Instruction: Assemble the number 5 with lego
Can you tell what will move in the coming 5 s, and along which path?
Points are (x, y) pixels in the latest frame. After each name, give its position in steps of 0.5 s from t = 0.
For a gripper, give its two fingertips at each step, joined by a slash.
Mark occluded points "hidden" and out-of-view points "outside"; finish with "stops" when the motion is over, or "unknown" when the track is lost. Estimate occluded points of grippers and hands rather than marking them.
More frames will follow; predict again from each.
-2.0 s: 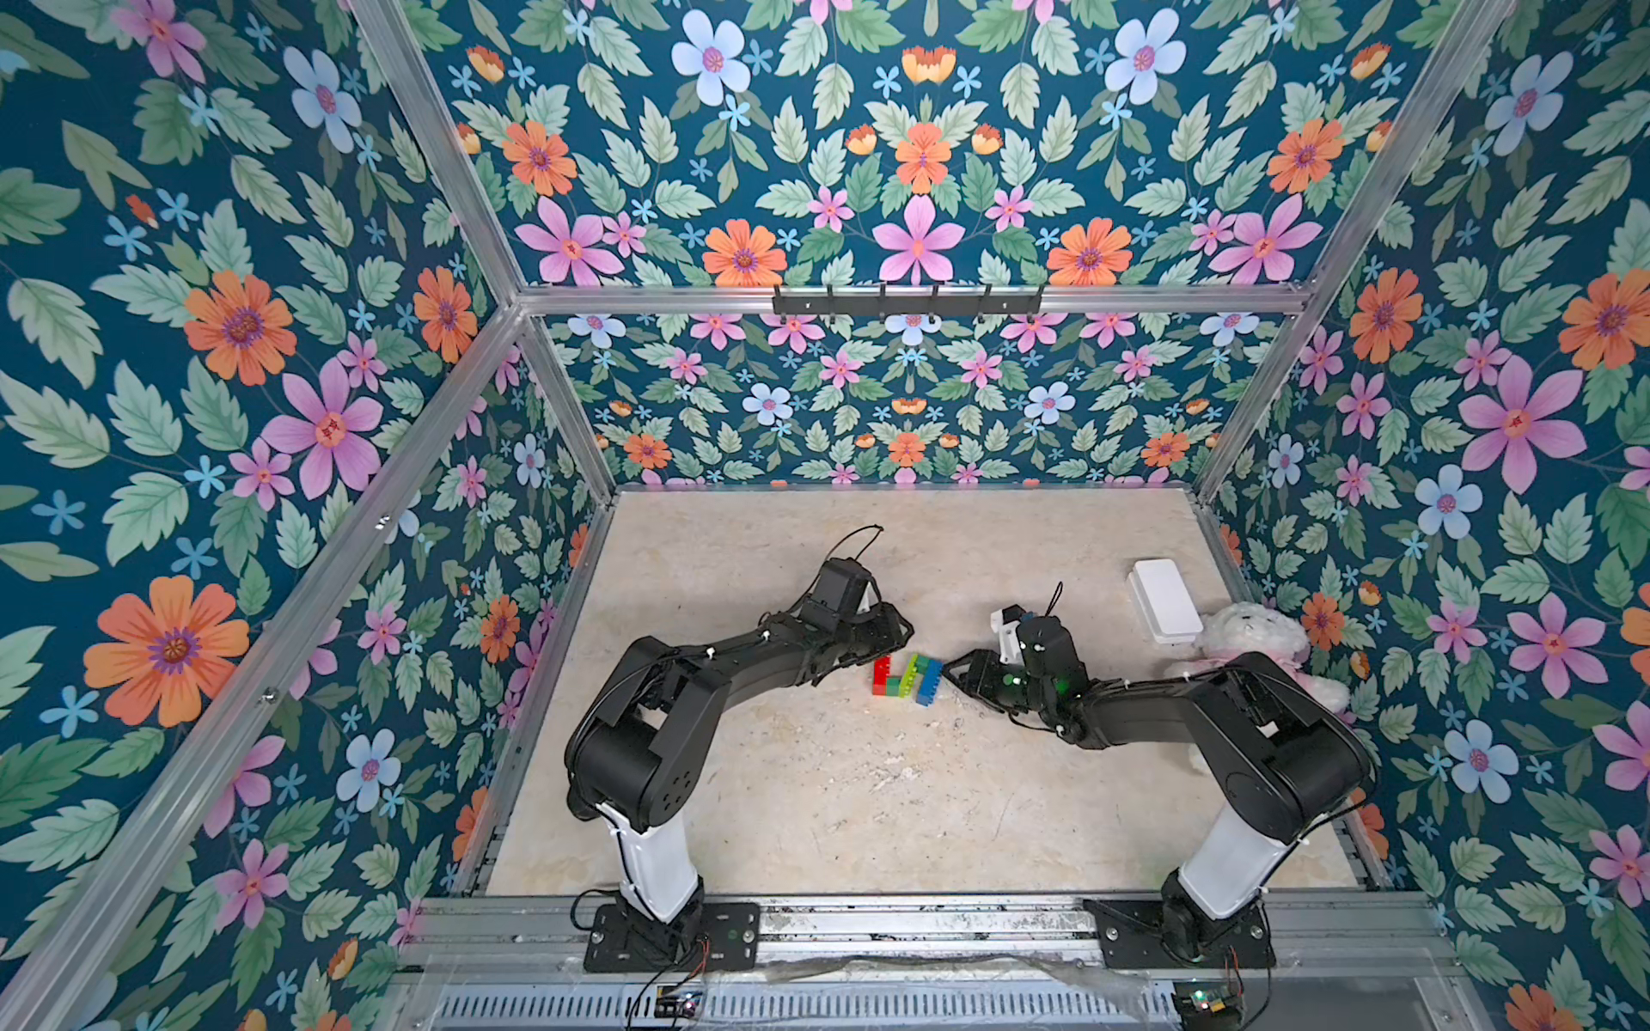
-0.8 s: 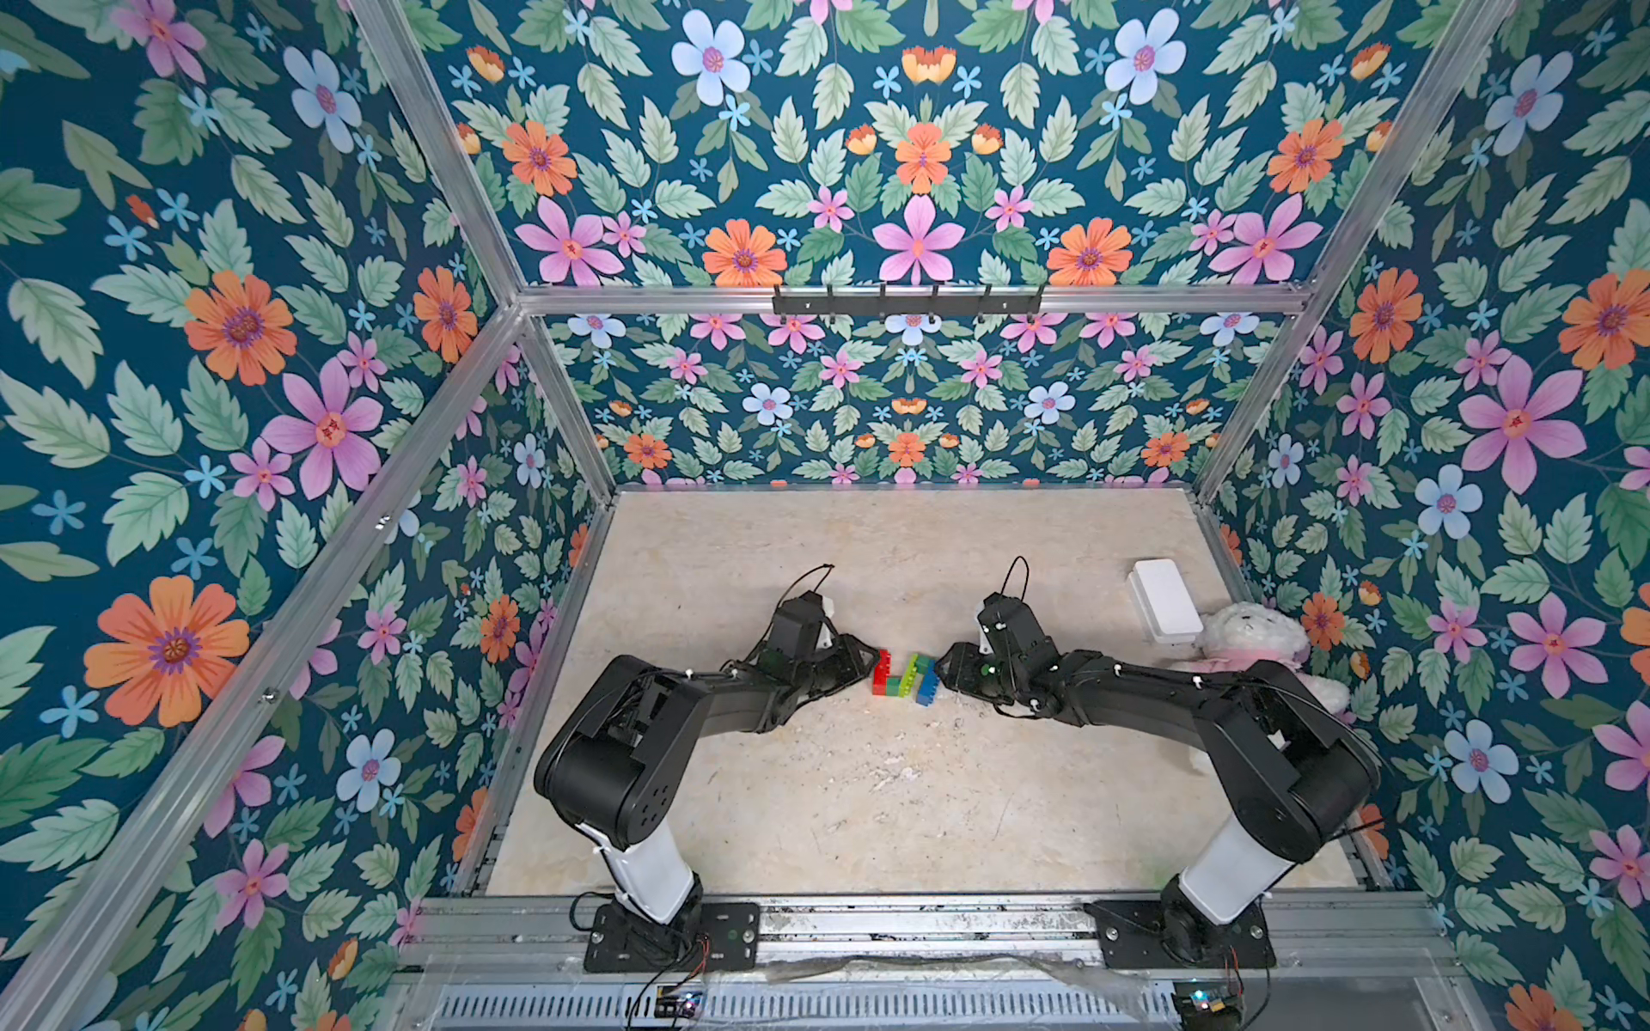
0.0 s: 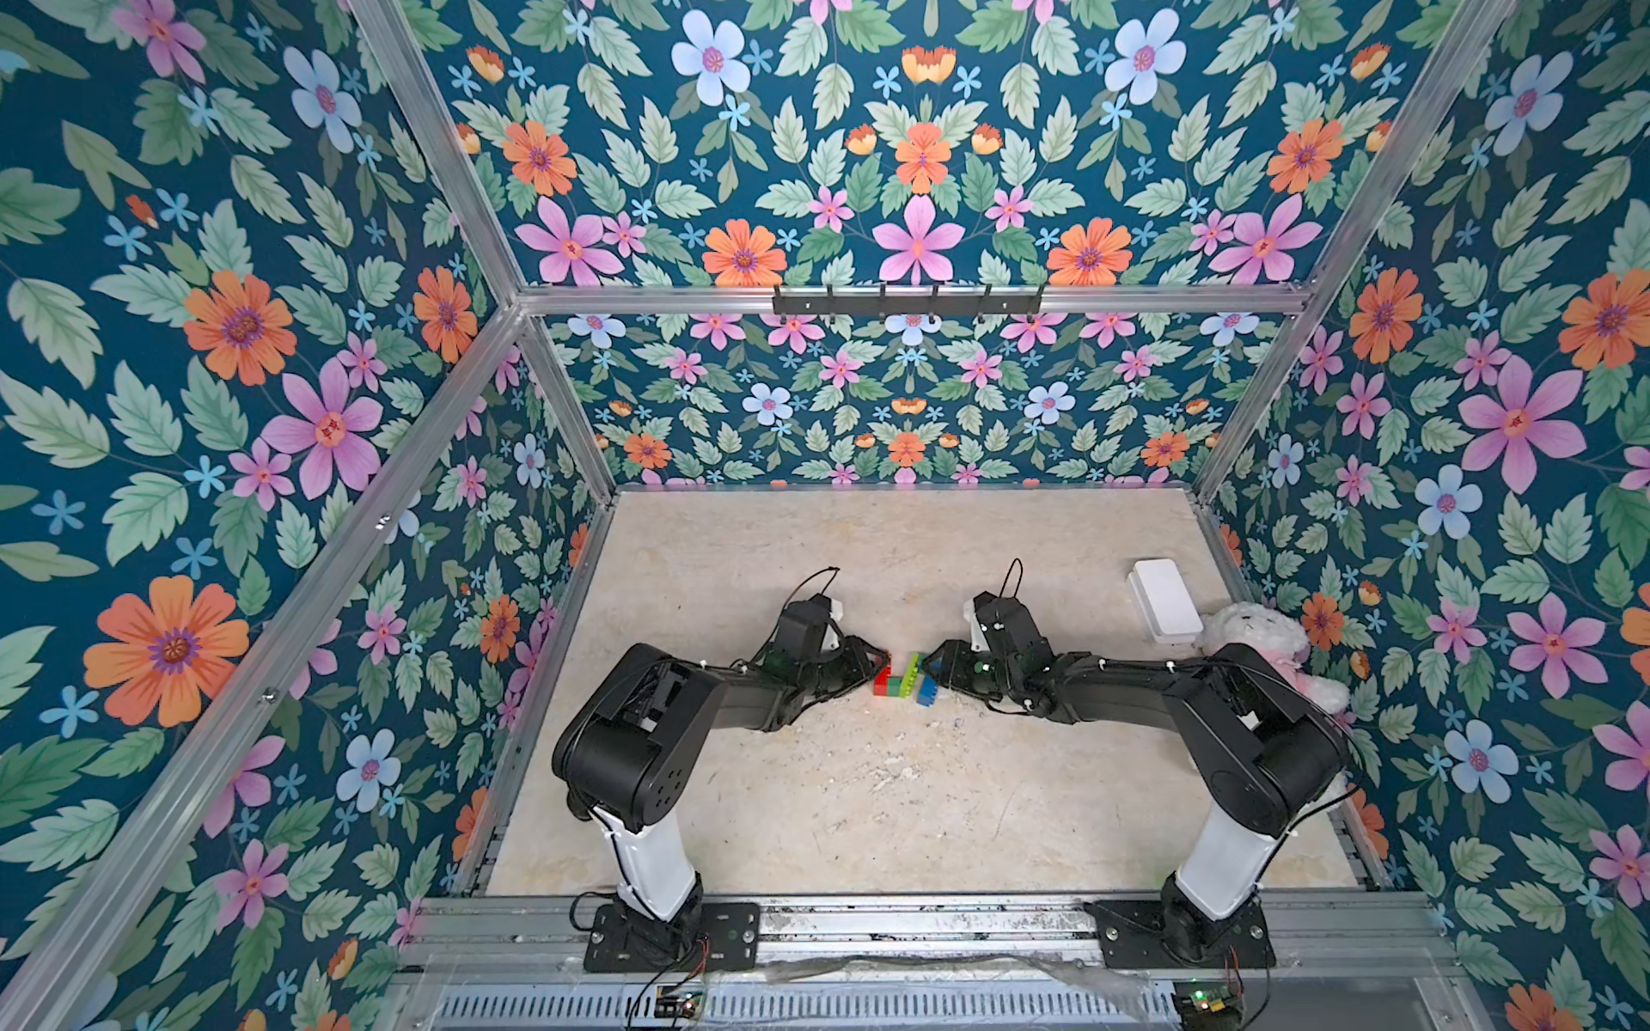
left gripper: (890, 655)/(879, 668) (892, 655)/(882, 668) (887, 652)/(876, 668) (882, 657)/(874, 670) (883, 659)/(876, 670) (884, 660)/(876, 671) (884, 662)/(877, 674) (884, 666)/(879, 676) (884, 671)/(879, 679) (880, 677)/(875, 687) (870, 687)/(867, 695)
right gripper: (918, 670)/(923, 660) (918, 670)/(923, 660) (928, 665)/(931, 652) (903, 676)/(910, 657) (894, 681)/(902, 657) (885, 683)/(893, 657) (880, 685)/(887, 658) stops

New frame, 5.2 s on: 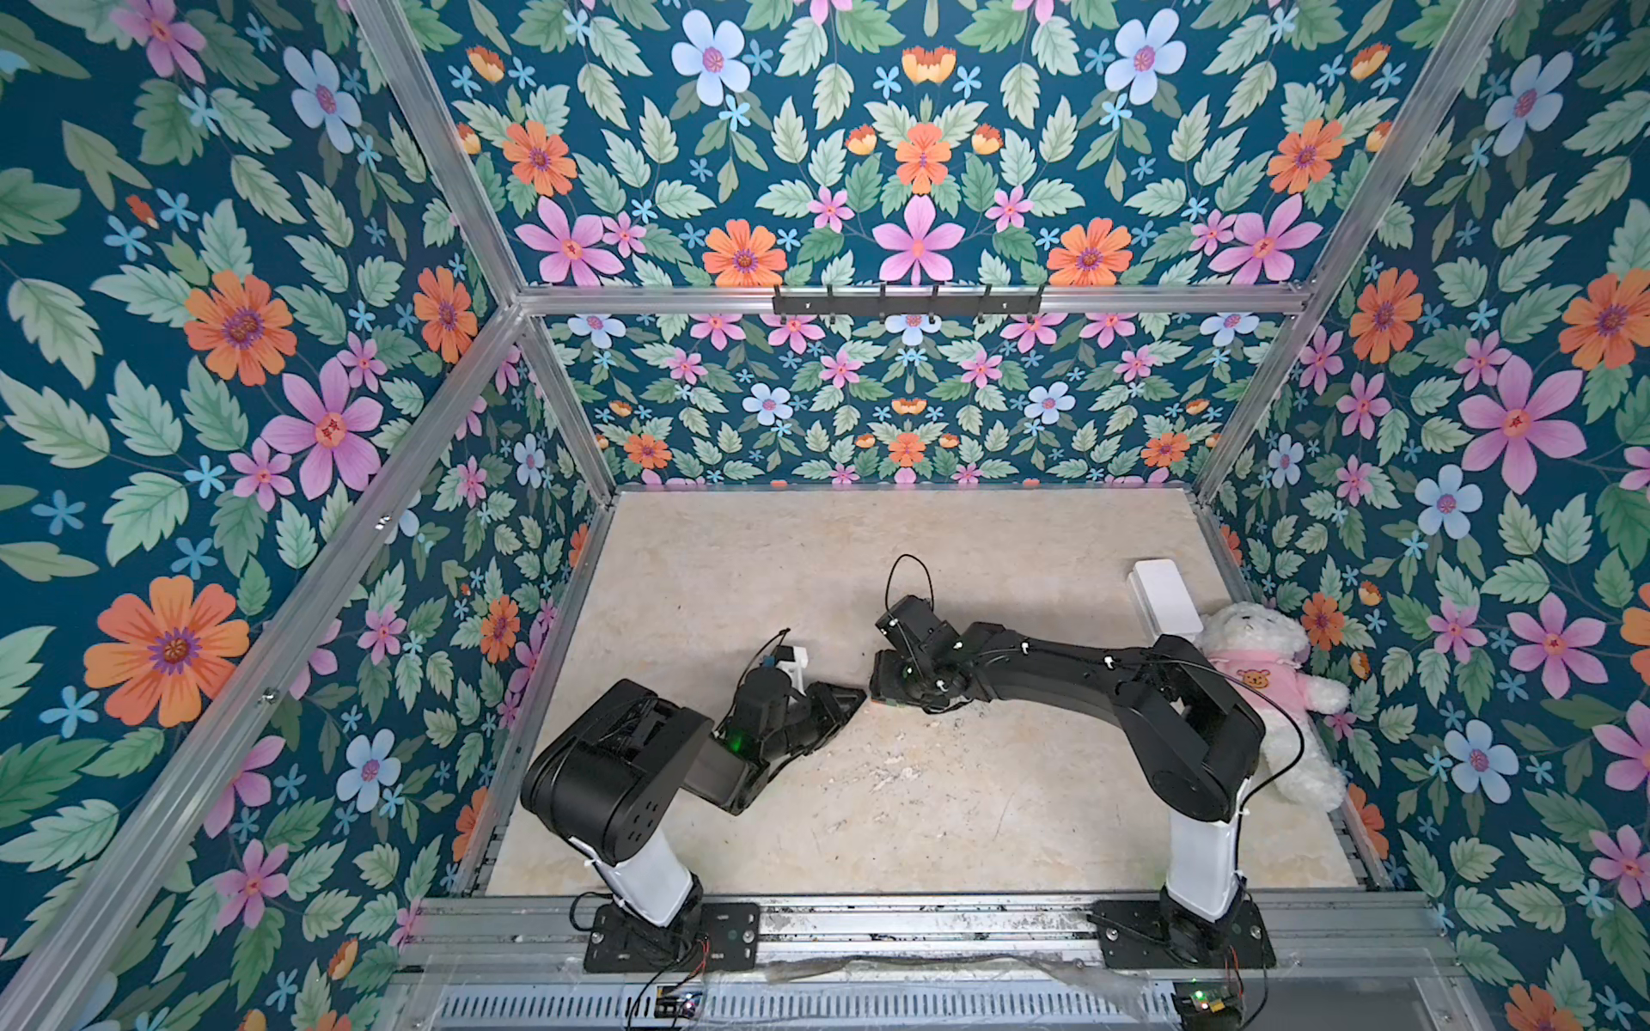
left gripper: (866, 691)/(864, 699) (856, 688)/(853, 696) (846, 688)/(843, 696) (843, 686)/(841, 693) (843, 683)/(841, 691) (811, 671)/(808, 680) (785, 667)/(783, 677) stops
right gripper: (871, 696)/(876, 657) (869, 698)/(874, 658) (869, 701)/(874, 660) (871, 706)/(876, 662) (874, 709)/(876, 665) (877, 715)/(866, 668) (888, 726)/(876, 679) (898, 727)/(894, 685) (903, 723)/(902, 682) (911, 722)/(914, 680) (937, 704)/(950, 671)

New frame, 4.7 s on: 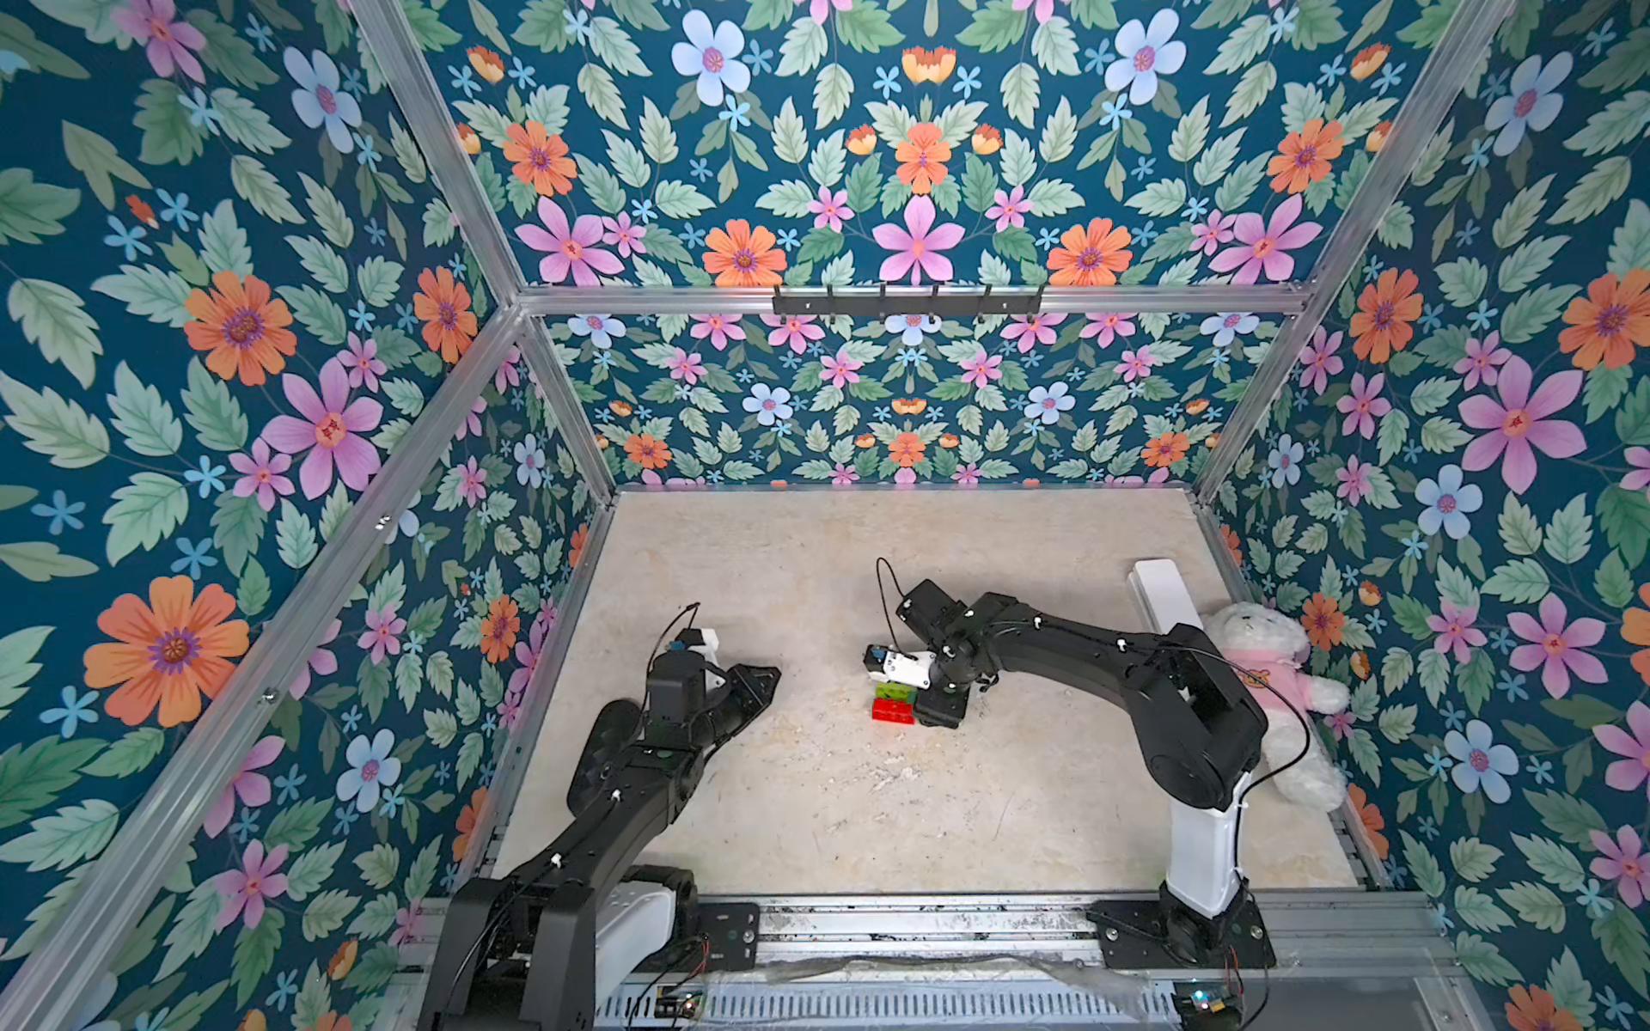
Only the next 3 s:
left gripper: (781, 670)/(776, 683) (777, 655)/(774, 683) (751, 601)/(767, 640) (652, 606)/(733, 602) (633, 627)/(721, 610) stops
right gripper: (918, 722)/(923, 680) (950, 692)/(968, 665) (1018, 684)/(1012, 627) (1098, 654)/(1114, 608) (1117, 662)/(1143, 619) stops

